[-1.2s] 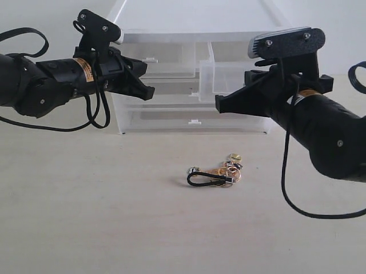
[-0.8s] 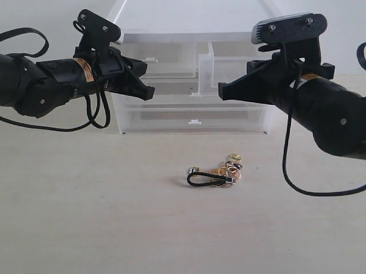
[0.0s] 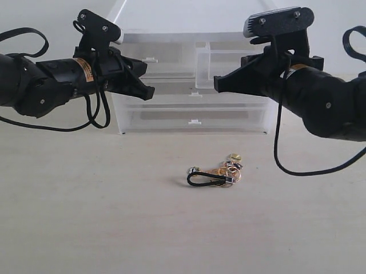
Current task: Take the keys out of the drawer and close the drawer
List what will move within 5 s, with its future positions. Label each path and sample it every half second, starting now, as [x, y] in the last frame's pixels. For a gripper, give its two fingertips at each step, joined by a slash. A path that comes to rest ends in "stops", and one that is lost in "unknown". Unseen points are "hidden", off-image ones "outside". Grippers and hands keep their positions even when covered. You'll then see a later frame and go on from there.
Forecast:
robot's left gripper: [142, 65]/[143, 66] [142, 65]/[143, 66] [142, 65]/[143, 66] [142, 65]/[143, 66] [142, 65]/[143, 66] [140, 63]/[141, 63] [122, 57]/[123, 58] [91, 150]/[93, 152] [87, 152]/[88, 153] stops
robot's right gripper: [246, 62]/[246, 62] [253, 58]/[253, 58] [247, 53]/[247, 53] [235, 54]/[235, 54] [242, 56]/[242, 56] [298, 45]/[298, 45] [347, 64]/[347, 64] [342, 137]/[342, 137] [344, 133]/[344, 133] outside outside

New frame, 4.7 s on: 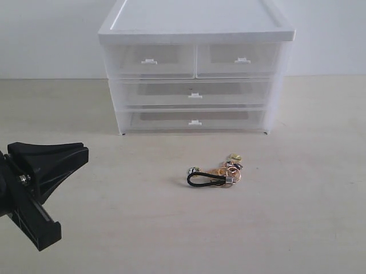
robot's left gripper: [86, 151]/[88, 153] [86, 151]/[88, 153] [86, 151]/[88, 153] [86, 151]/[88, 153] [82, 144]/[84, 146] outside outside outside outside outside outside

